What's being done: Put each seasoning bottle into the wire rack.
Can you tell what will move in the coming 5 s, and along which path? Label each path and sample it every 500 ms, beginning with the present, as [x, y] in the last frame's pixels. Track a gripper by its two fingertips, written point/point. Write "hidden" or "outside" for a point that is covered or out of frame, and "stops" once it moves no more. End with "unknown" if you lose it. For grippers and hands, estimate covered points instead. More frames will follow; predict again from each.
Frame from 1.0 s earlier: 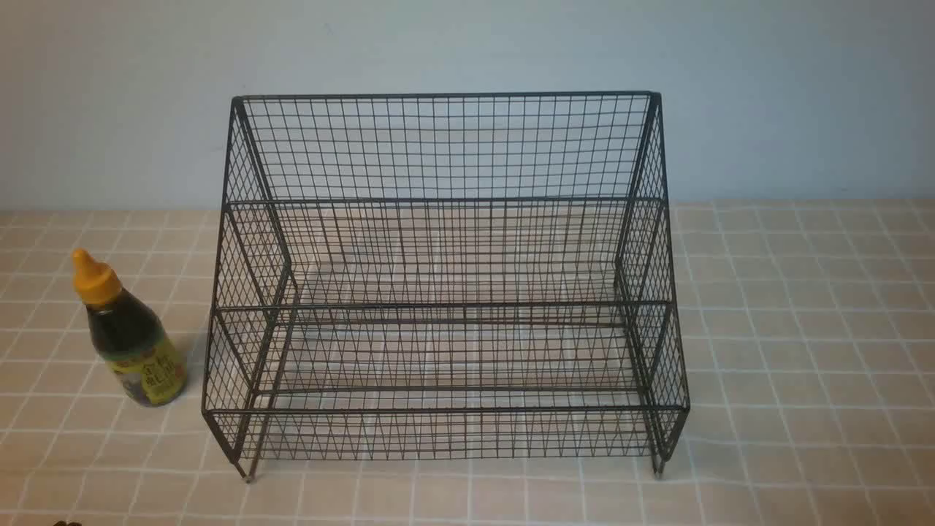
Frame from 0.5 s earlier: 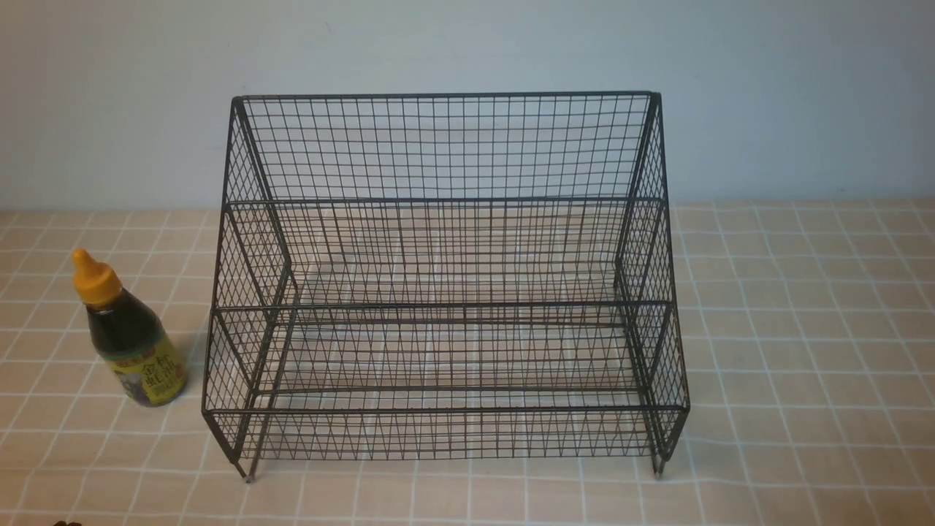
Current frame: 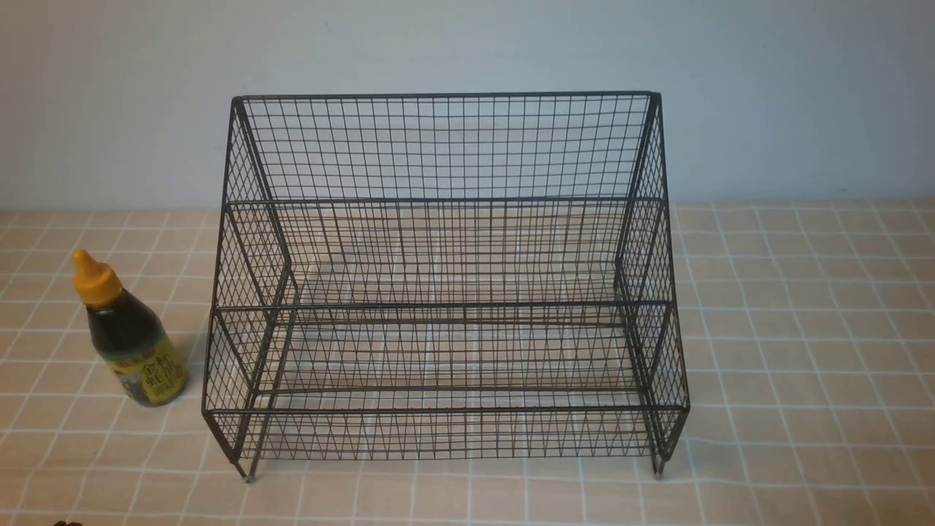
dark sauce bottle with yellow cap: [130, 336] [130, 336] [130, 336] [130, 336] [130, 336] [130, 336] [130, 336] [120, 324] [85, 269] [154, 293] [273, 304]
robot's left gripper: outside [28, 456]/[28, 456] outside [80, 253]/[89, 254] [23, 210]/[93, 200] [50, 256]/[119, 244] [81, 274]/[119, 268] [79, 246]/[121, 247] outside/[51, 172] [104, 219]/[150, 225] [235, 218]/[276, 229]

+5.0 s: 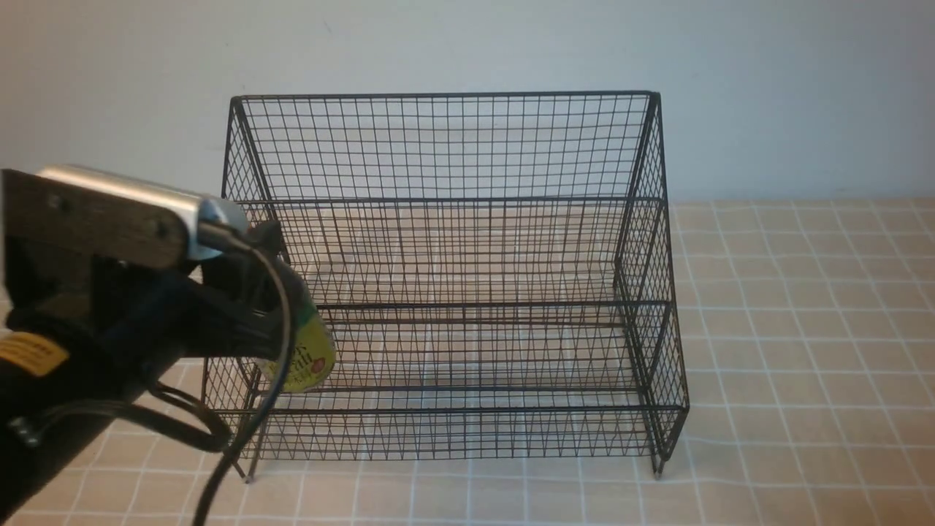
dark sauce bottle with yellow cap: [273, 304] [295, 368] stops
robot's left gripper: [235, 218]/[276, 229] [292, 285]/[327, 298] [293, 306]/[346, 326] [242, 252]/[297, 273] [228, 421]/[228, 421] [180, 490]/[180, 490] [143, 442]/[143, 442] [57, 506]/[57, 506] outside stops

